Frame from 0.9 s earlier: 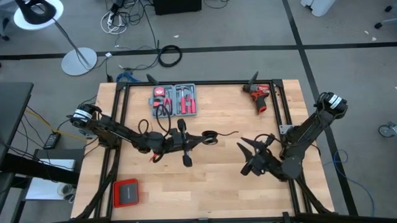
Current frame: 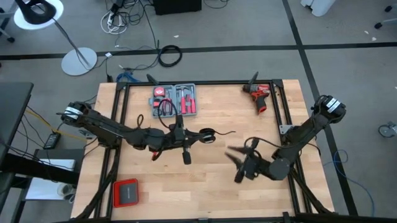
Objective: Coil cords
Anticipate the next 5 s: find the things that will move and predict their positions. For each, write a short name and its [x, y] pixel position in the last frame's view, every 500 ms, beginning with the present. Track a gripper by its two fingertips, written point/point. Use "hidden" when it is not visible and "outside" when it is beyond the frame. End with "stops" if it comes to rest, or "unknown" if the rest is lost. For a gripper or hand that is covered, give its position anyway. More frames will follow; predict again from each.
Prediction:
black power adapter with coiled cord: [208, 136] [199, 141] [191, 147] stops
robot's left gripper: [206, 135]/[206, 135] [198, 131]/[198, 131] [191, 148]/[191, 148] [183, 184]/[183, 184] [173, 170]/[173, 170] [168, 163]/[168, 163] [168, 163]/[168, 163] [161, 161]/[161, 161] [156, 158]/[156, 158] [153, 155]/[153, 155] [153, 155]/[153, 155]
robot's right gripper: [226, 150]/[229, 145] [209, 168]/[209, 162] [215, 164]/[216, 159] [223, 177]/[220, 174] [247, 154]/[243, 151] [248, 152]/[244, 149] [248, 152]/[244, 149] [271, 144]/[266, 140] [284, 140]/[279, 137] [260, 152]/[257, 149] [256, 155]/[253, 152]

